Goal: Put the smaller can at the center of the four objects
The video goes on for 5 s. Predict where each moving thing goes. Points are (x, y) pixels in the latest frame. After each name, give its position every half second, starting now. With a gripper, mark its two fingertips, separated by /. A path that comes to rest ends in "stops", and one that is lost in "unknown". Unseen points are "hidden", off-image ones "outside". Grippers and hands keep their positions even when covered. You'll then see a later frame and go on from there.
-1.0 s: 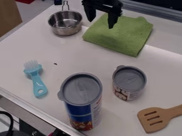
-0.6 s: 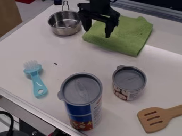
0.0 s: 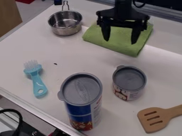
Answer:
small can with gray lid: (129, 83) (129, 83) (129, 83) (129, 83) (129, 83) (126, 79) (116, 71) (99, 64) (81, 57) (72, 54) (71, 53)
black robot gripper: (107, 41)/(133, 44) (124, 61)/(153, 58) (133, 79)/(158, 67) (137, 95)/(157, 79) (138, 102)/(157, 83) (135, 97)/(153, 80) (124, 88)/(141, 71) (107, 79)/(123, 63) (85, 68)/(100, 53) (67, 57)/(82, 43) (72, 51)/(91, 40)

